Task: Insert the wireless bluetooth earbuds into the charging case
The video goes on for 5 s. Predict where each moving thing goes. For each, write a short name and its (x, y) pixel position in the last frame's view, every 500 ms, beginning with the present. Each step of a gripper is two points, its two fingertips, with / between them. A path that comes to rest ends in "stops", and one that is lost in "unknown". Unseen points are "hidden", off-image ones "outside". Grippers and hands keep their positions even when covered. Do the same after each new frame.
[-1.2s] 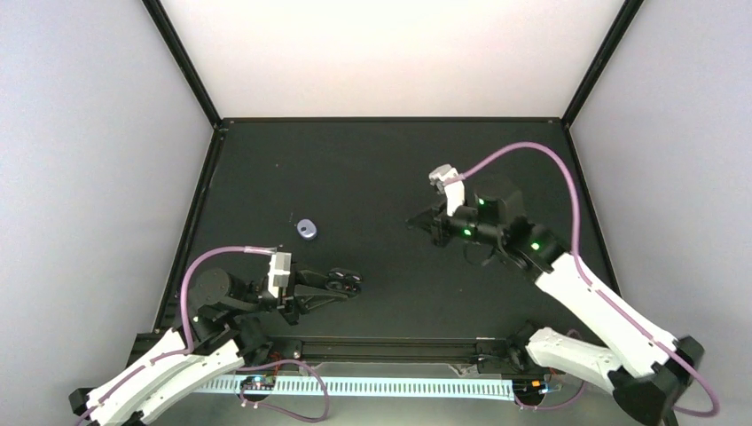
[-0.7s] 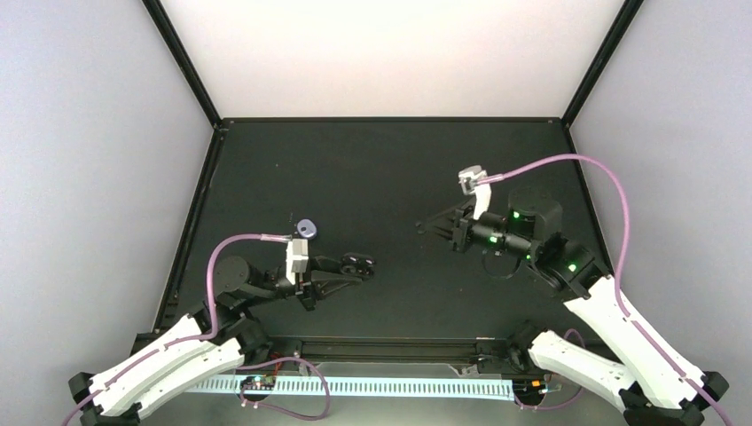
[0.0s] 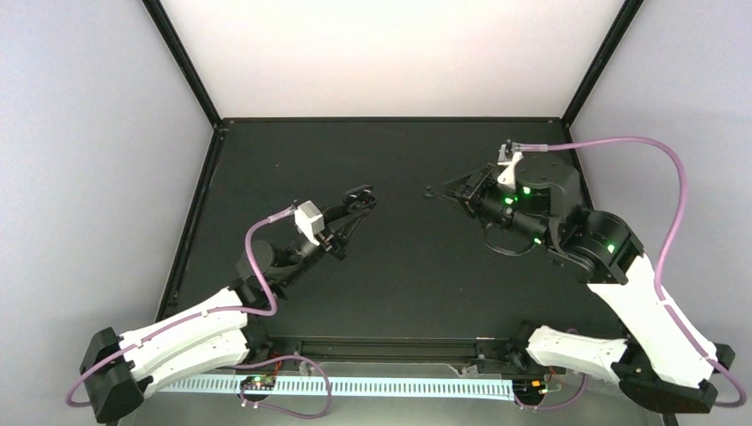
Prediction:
black charging case: (361, 198) (364, 197) (365, 198) (364, 199) (364, 198) (363, 198) (363, 198) (363, 198) (365, 201) (363, 208) (370, 248)
black wireless earbud: (429, 192) (399, 201) (390, 194) (384, 195) (379, 194) (375, 195) (374, 197) (371, 198) (371, 201) (370, 208) (378, 253)
left gripper: (370, 209)/(358, 201) (374, 208)/(362, 201) (375, 211)/(363, 202) (374, 211)/(362, 203) (373, 211)/(362, 203) (372, 211)/(361, 202) (372, 211)/(361, 202) (372, 211)/(361, 202) (374, 213)/(363, 205) (371, 220)/(361, 212) (375, 263)/(369, 250)
right gripper: (432, 194)/(431, 188) (401, 200)/(400, 195) (391, 195)/(390, 191) (385, 195)/(384, 191) (380, 194)/(379, 190) (377, 195)/(377, 190) (378, 196)/(378, 191) (380, 196)/(380, 189) (381, 196)/(381, 189) (399, 198)/(399, 191) (401, 226)/(400, 219)

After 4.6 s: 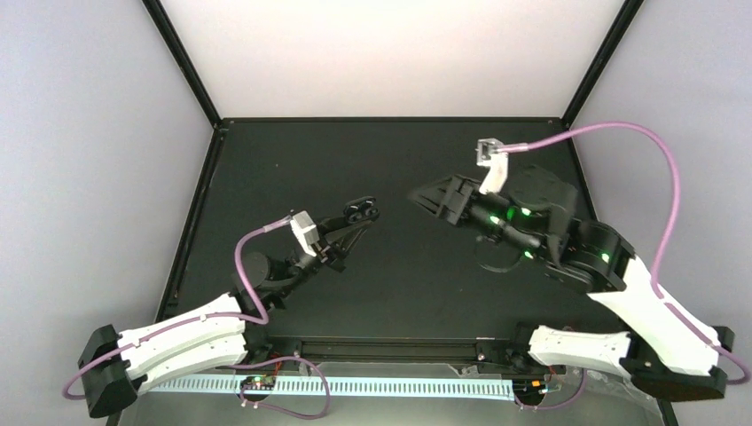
black charging case: (361, 211) (374, 261) (374, 272) (374, 272) (375, 266) (394, 236) (407, 229) stops
black wireless earbud: (369, 212) (381, 267) (382, 278) (382, 278) hidden hidden hidden hidden hidden hidden hidden
left gripper: (369, 224)/(358, 215) (377, 276)/(372, 262) (377, 286)/(372, 272) (376, 286)/(372, 272) (378, 276)/(374, 264) (394, 243)/(394, 231) (407, 235)/(408, 223) (409, 237)/(411, 226) (404, 232)/(410, 217) (357, 212)/(362, 192) (305, 227)/(311, 200)
right gripper: (410, 199)/(410, 193) (398, 235)/(396, 228) (390, 250)/(389, 242) (382, 256)/(381, 249) (386, 254)/(385, 247) (434, 270)/(430, 262) (451, 278)/(447, 268) (451, 278)/(447, 268) (455, 272)/(449, 259) (451, 237)/(446, 220) (444, 198)/(444, 180)

